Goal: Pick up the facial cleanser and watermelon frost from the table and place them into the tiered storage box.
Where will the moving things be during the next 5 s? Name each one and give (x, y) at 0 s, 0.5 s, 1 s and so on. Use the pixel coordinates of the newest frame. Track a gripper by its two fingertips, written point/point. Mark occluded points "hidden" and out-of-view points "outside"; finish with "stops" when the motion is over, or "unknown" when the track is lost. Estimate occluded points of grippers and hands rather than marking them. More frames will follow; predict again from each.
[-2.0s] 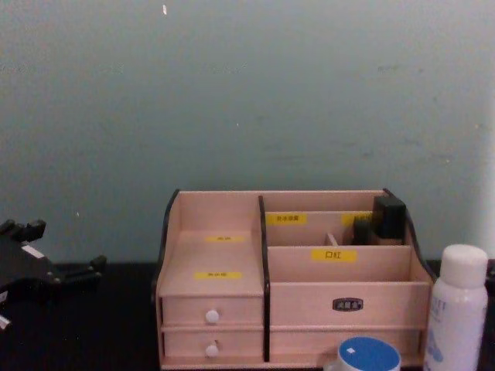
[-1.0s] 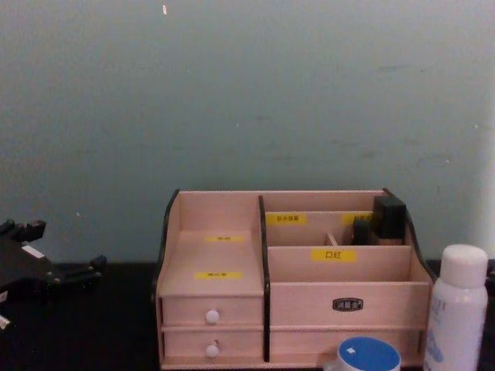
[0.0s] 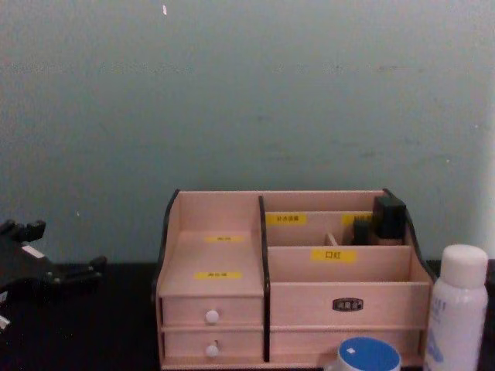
white spray bottle: (456, 328) (456, 328) (456, 328) (456, 328) (456, 328) (456, 328) (457, 327) (462, 305) (469, 251) (425, 215) (367, 182)
robot's right gripper: outside outside outside (458, 333)/outside (434, 313)/(489, 286) (432, 314)/(486, 287) (442, 307)/(476, 291) (449, 302)/(482, 286) (465, 237)/outside (403, 170)/(432, 157) (334, 148)/(362, 138)

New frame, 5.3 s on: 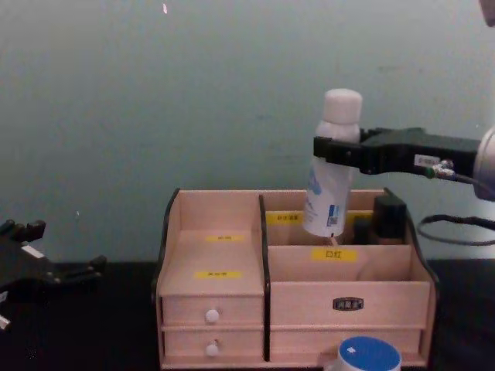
white spray bottle: (333, 163) (323, 169) (318, 175) (316, 193) (313, 207) (311, 220) stops
robot's right gripper: (321, 146)/(348, 137) (310, 153)/(338, 144) (305, 159)/(332, 150) (303, 178)/(330, 169) (299, 196)/(326, 186) (296, 210)/(323, 199) (296, 210)/(324, 199) (289, 213)/(333, 195) (293, 181)/(338, 164) (327, 234)/(369, 206) (381, 349)/(412, 299)

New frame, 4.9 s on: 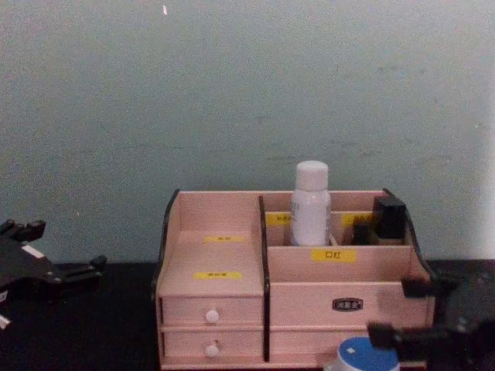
cream jar with blue lid: (364, 369) (364, 369) (364, 369) (364, 369) (364, 369) (364, 369) (364, 369) (364, 369) (362, 362) (341, 326) (292, 260)
robot's right gripper: (374, 333)/(407, 287) outside/(425, 329) outside/(425, 350) outside/(412, 346) outside/(393, 337) outside/(390, 341) outside/(391, 342) outside/(385, 347) outside/(386, 342) (347, 325)/(370, 293) (287, 253)/(313, 229)

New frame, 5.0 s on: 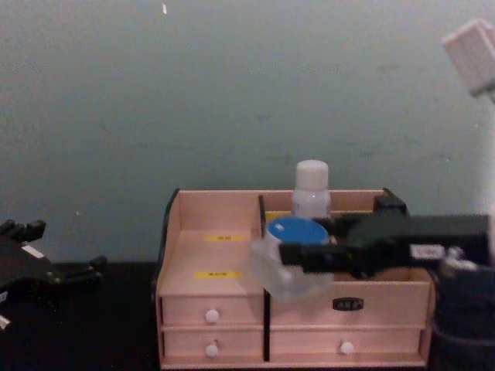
cream jar with blue lid: (292, 260) (254, 240) (217, 221) (216, 233) (216, 236) stops
robot's right gripper: (287, 253)/(313, 229) (233, 206)/(261, 189) (203, 209)/(233, 196) (202, 222)/(232, 210) (203, 225)/(233, 213) (197, 227)/(239, 210) (198, 213)/(241, 197) (235, 133)/(282, 121) (363, 127)/(416, 117) (449, 193)/outside (457, 244)/outside

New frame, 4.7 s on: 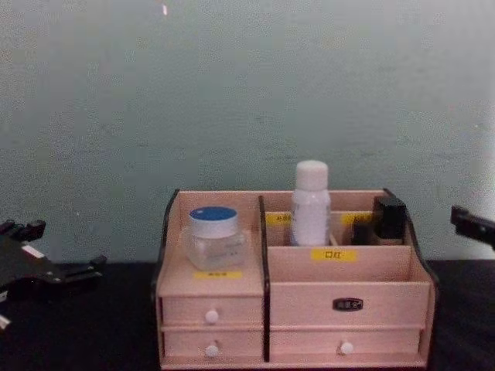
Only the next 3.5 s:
robot's right gripper: (459, 216)/outside (454, 254)/outside stops

